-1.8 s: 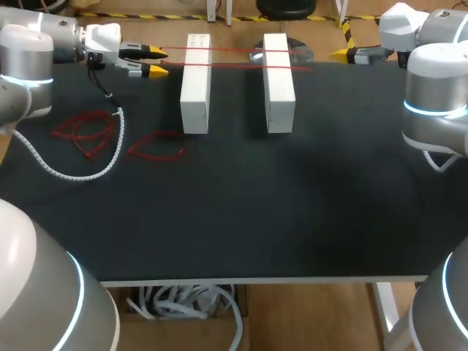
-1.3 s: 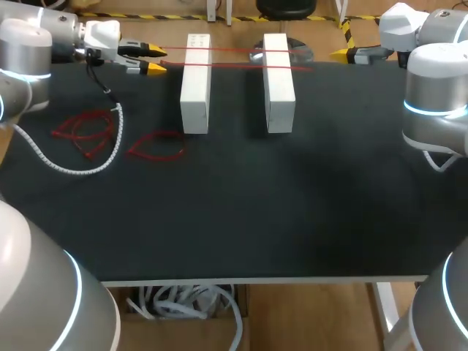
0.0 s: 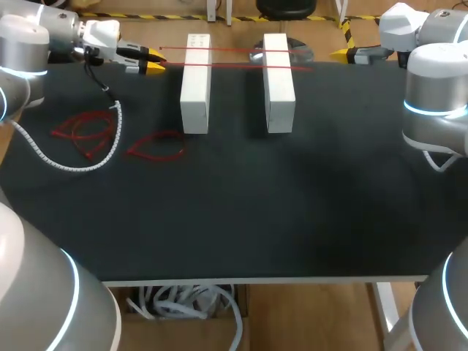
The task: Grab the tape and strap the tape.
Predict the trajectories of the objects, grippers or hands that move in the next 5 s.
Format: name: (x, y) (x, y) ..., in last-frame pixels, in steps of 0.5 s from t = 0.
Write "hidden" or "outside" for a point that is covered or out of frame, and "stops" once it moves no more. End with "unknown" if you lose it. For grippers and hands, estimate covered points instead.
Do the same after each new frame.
red zip tie: (237, 66) (237, 66) (237, 66) (237, 64) (238, 50) (240, 30) (270, 10) (298, 4) (306, 3) stops
robot's left gripper: (160, 62) (162, 63) (163, 63) (163, 61) (164, 47) (168, 16) outside outside outside stops

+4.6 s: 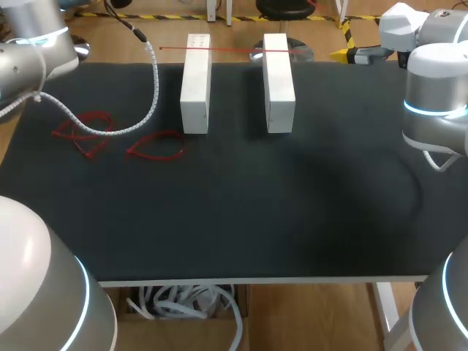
robot's right gripper: (355, 38) (355, 38) (355, 38) (355, 38) (361, 38) (358, 37) (359, 38) (350, 17) (331, 21) (337, 13) (337, 15)

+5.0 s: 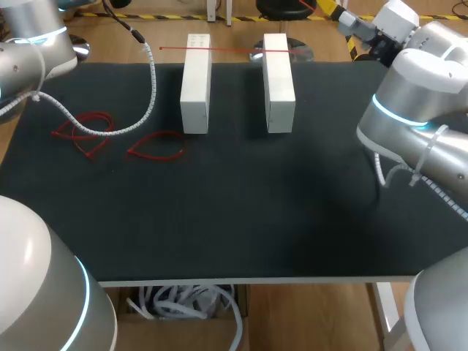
robot's right gripper: (337, 15) (330, 12) (321, 16) (320, 15) (320, 13) (327, 15) (335, 8) stops

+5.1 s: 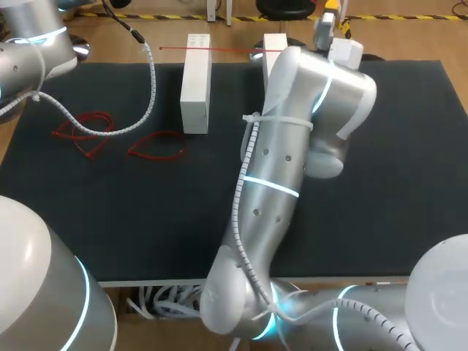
red zip tie: (313, 1) (301, 7) (298, 10) stops
robot's right gripper: (331, 8) (331, 8) (327, 11) (325, 12) (323, 14) (320, 11) (323, 13) (325, 11) stops

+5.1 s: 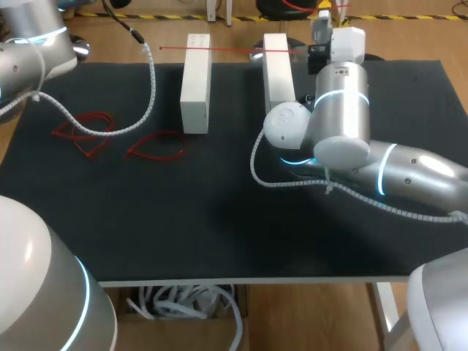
red zip tie: (297, 9) (295, 9) (298, 5) (294, 7) (292, 7) (282, 15) (277, 16) (275, 19) (275, 18) (277, 15) (278, 14)

